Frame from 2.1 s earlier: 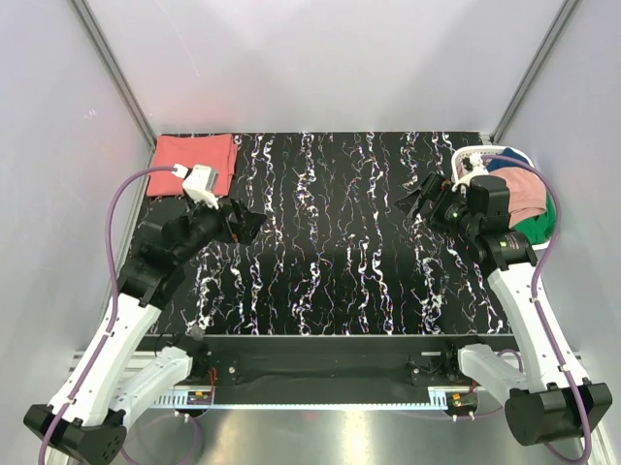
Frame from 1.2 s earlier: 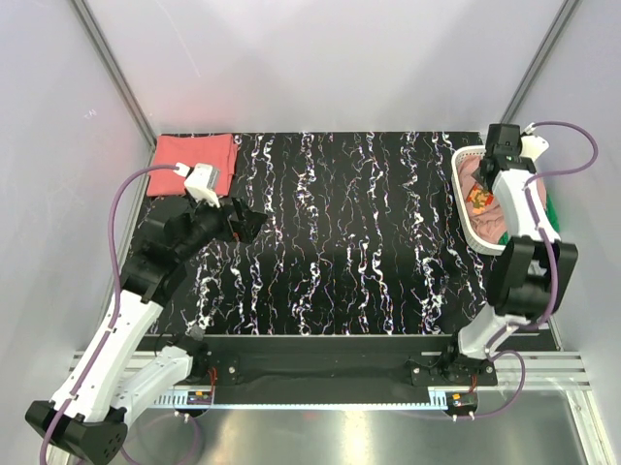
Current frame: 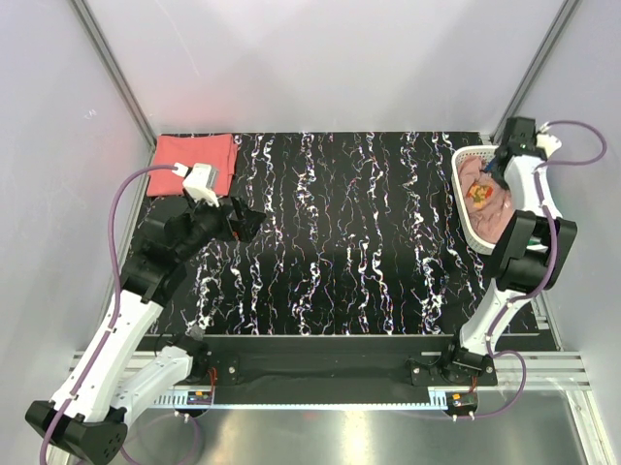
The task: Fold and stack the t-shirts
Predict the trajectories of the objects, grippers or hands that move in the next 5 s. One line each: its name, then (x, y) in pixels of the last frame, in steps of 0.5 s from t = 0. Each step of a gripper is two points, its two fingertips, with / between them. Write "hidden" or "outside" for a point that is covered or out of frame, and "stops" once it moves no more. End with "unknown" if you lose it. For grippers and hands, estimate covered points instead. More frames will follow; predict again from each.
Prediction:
pink t-shirt with pixel-art print: (498, 196) (468, 169) (402, 198) (347, 269) (346, 268) (346, 268) (347, 267) (322, 233) (330, 228) stops
robot's left gripper: (234, 207)/(265, 213) (226, 205)/(258, 209) (212, 212)/(244, 207) (214, 221)/(242, 209) (250, 260)/(272, 249) (281, 273)/(300, 268) (298, 276)/(298, 276) (266, 245)/(266, 245) (303, 274)/(303, 274) (284, 246)/(303, 242) (256, 227)/(276, 217)
robot's right gripper: (505, 186)/(505, 186) (497, 79)/(497, 79) (351, 188)/(351, 188) (313, 271)/(325, 269) (355, 250)/(367, 252) (381, 237)/(393, 242) (380, 228)/(385, 230) (364, 178)/(364, 178) (428, 225)/(438, 229) (346, 214)/(360, 215) (319, 263)/(331, 258)

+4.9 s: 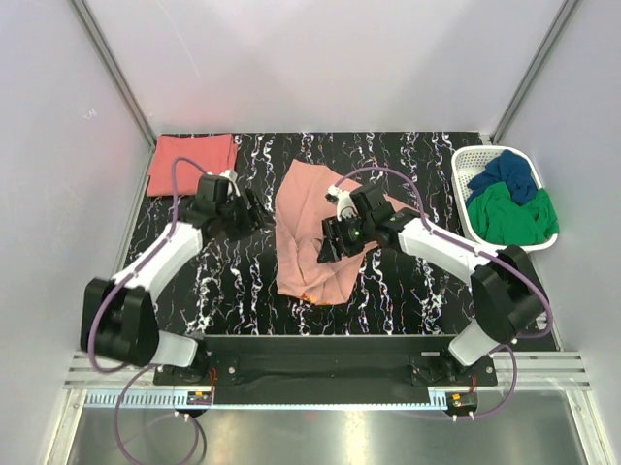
pink t-shirt with pixel-art print: (332, 230) (332, 230) (332, 230) (332, 230) (323, 170) (326, 220) (333, 245) stops
robot's left gripper: (255, 232)/(275, 222) (269, 192)/(288, 185) (272, 196)/(289, 191) (287, 196)/(287, 196) (244, 112)/(244, 112) (277, 278)/(277, 278) (258, 284)/(279, 276) (233, 287)/(254, 271) (236, 286)/(255, 271) (244, 291)/(262, 276) (240, 290)/(259, 275)
robot's right gripper: (319, 261)/(330, 256) (321, 276)/(332, 271) (321, 274)/(331, 269) (327, 269)/(327, 269) (402, 168)/(402, 168) (420, 259)/(420, 259) (387, 262)/(398, 266) (379, 263)/(387, 267) (375, 269)/(382, 275) (381, 271)/(381, 271) (413, 255)/(413, 255)

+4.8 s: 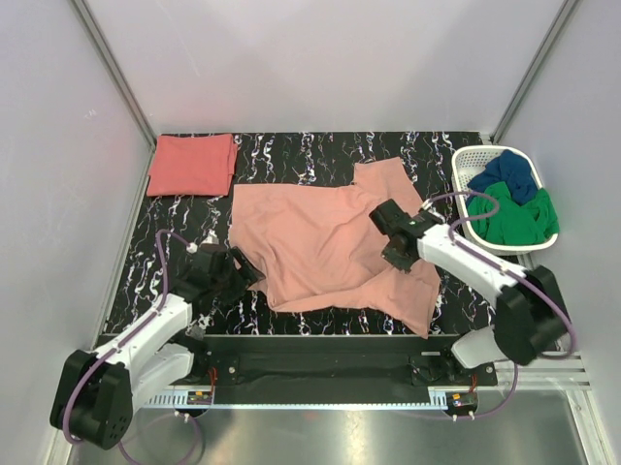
pink t-shirt with pixel-art print: (336, 244) (337, 241) (337, 240) (337, 240) (337, 240) (335, 241) (333, 243) (333, 243) (333, 243) (326, 205) (318, 172)
robot's left gripper: (244, 291)/(263, 276) (238, 282)/(258, 267) (238, 267)/(258, 255) (254, 261)/(272, 256) (267, 266)/(267, 266) (243, 313)/(259, 306) (237, 316)/(257, 302) (237, 315)/(252, 301) (244, 305)/(244, 305) (214, 191)/(214, 191) (186, 101)/(186, 101)
robot's right gripper: (396, 264)/(396, 264) (419, 253)/(419, 253) (417, 253)/(417, 253) (411, 251)/(411, 251) (409, 252)/(409, 252) (410, 255)/(410, 255) (410, 254)/(410, 254) (410, 261)/(410, 261) (413, 261)/(413, 261) (466, 149)/(466, 149) (470, 63)/(470, 63)

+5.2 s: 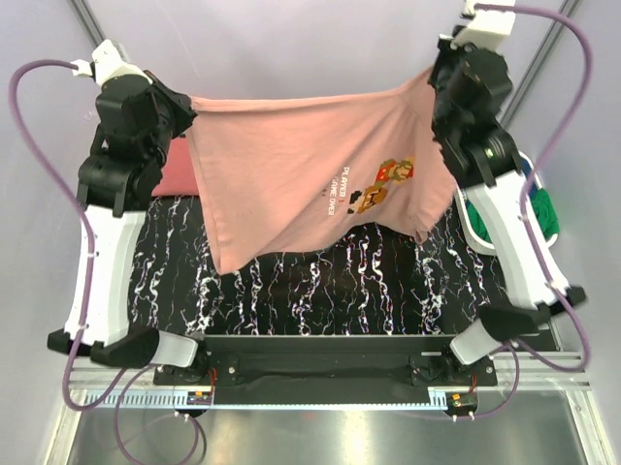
pink t-shirt with pixel-art print: (315, 169) (325, 128) (387, 220) (355, 237) (340, 209) (355, 175) (367, 271) (338, 280) (318, 253) (318, 227) (299, 86)
robot's left gripper: (185, 96)/(185, 96) (191, 70)/(191, 70) (163, 170)/(163, 170) (188, 158)/(188, 158) (196, 113)/(196, 113) (160, 132)/(160, 132) (136, 178)/(136, 178) (214, 179)/(214, 179) (216, 168)/(216, 168) (214, 149)/(214, 149) (145, 43)/(145, 43)
robot's right gripper: (455, 43)/(455, 43) (456, 26)/(456, 26) outside (553, 162)/(553, 162) (466, 81)/(466, 81) (554, 107)/(554, 107) (618, 185)/(618, 185) (434, 127)/(434, 127) (382, 144)/(382, 144) (379, 102)/(379, 102) (459, 2)/(459, 2)

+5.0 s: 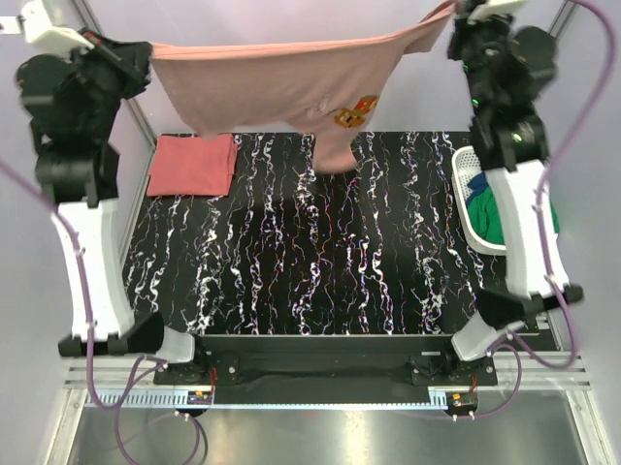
pink t-shirt with pixel-art print: (299, 85) (325, 150) (346, 242) (319, 244) (315, 245) (314, 242) (313, 231) (313, 231) (316, 242) (315, 248) (315, 249)
robot's left gripper: (145, 43)/(145, 43) (126, 92)/(126, 92) (128, 120)/(128, 120) (204, 152)/(204, 152) (215, 162)/(215, 162) (212, 153)/(212, 153) (208, 147)/(208, 147) (202, 158)/(202, 158) (208, 188)/(208, 188) (207, 201)/(207, 201) (206, 214)/(206, 214)
robot's right gripper: (460, 2)/(460, 2) (535, 55)/(535, 55) (609, 106)/(609, 106) (397, 114)/(397, 114) (363, 144)/(363, 144) (357, 130)/(357, 130) (353, 121)/(353, 121) (367, 136)/(367, 136) (380, 157)/(380, 157) (377, 201)/(377, 201) (377, 203)/(377, 203)

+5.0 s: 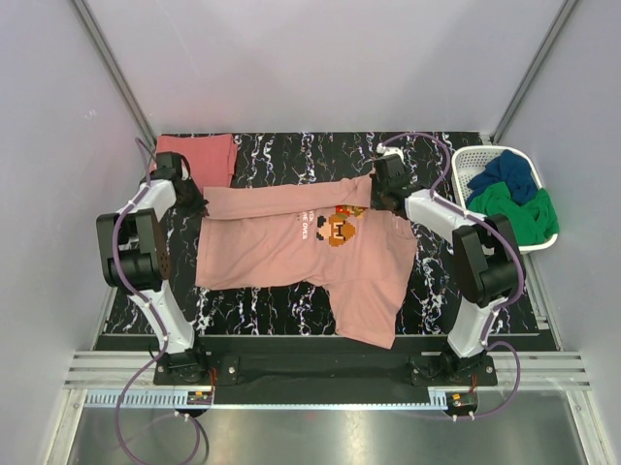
robot's left gripper: (206, 214)/(206, 214) (196, 217)/(205, 211) (253, 201)/(264, 193) (329, 216)/(341, 204) (347, 217)/(358, 203) (354, 220)/(364, 206) (362, 226)/(374, 212) (363, 226)/(370, 216) (374, 220)/(381, 209) (373, 227)/(380, 216) (374, 225)/(379, 215)
robot's right gripper: (377, 203)/(377, 203) (370, 210)/(379, 211) (389, 159)/(399, 162) (381, 164)/(394, 169) (379, 172)/(387, 175) (383, 175)/(383, 175) (390, 174)/(390, 174) (390, 177)/(390, 177) (396, 170)/(396, 170) stops

